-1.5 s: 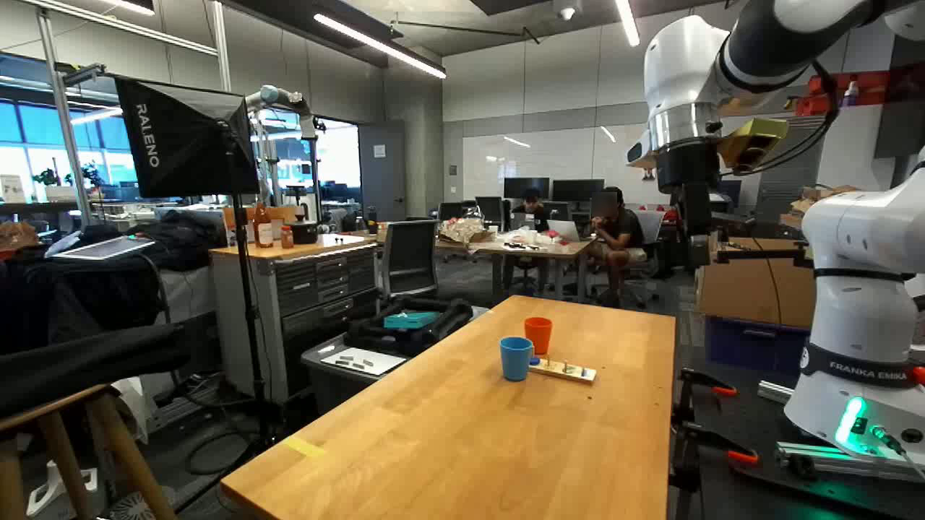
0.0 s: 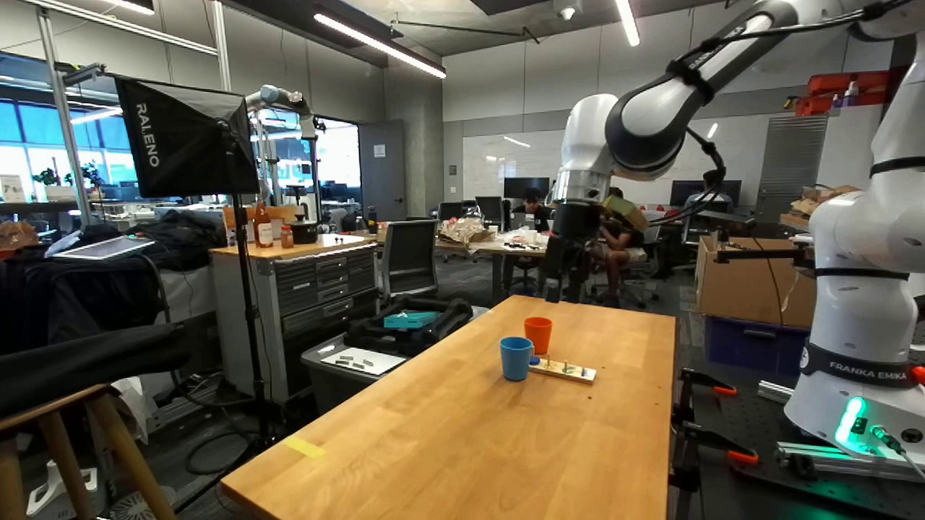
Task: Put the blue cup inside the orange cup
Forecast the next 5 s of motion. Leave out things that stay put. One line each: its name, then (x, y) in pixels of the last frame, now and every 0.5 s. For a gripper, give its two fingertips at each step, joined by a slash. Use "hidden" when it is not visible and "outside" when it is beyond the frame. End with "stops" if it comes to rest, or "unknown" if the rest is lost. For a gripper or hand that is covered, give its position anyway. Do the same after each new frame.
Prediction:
blue cup: (516, 358) (516, 358) (516, 358) (516, 358) (516, 358) (516, 358) (519, 357) (518, 353) (504, 334) (500, 307) (516, 293)
gripper: (572, 303)/(554, 303) (512, 328)/(486, 334) (496, 328)/(467, 336) (508, 321)/(479, 333) (517, 329)/(488, 343) (520, 338)/(493, 352) (515, 350)/(504, 357) (510, 354)/(509, 355) (489, 331)/(488, 332) (486, 301)/(485, 302) (504, 290)/(503, 291)

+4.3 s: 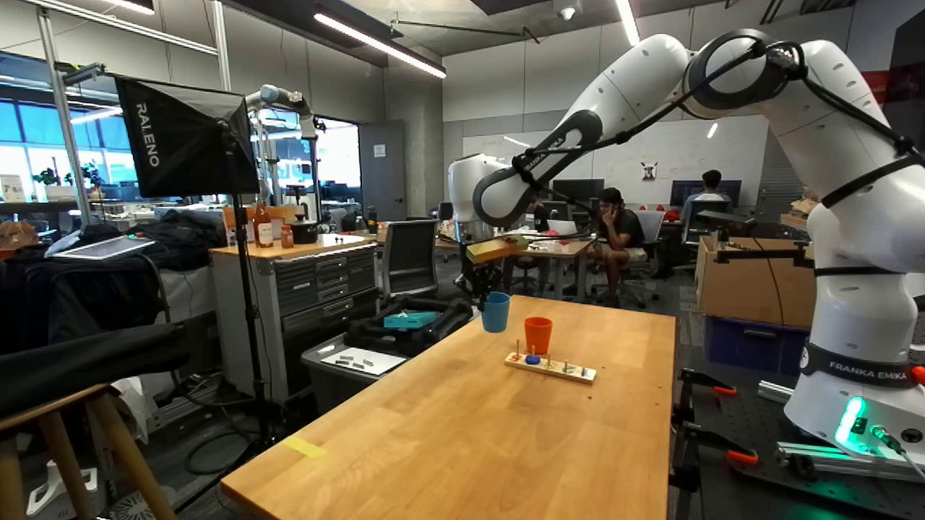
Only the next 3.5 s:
blue cup: (494, 312) (511, 298) (526, 293) (536, 296) (538, 318) (538, 328) stops
gripper: (484, 310)/(482, 311) (497, 292)/(495, 292) (516, 290)/(514, 291) (526, 293)/(524, 294) (531, 297)/(528, 299) (536, 292)/(517, 301) (513, 292)/(484, 299) (482, 283)/(456, 284)

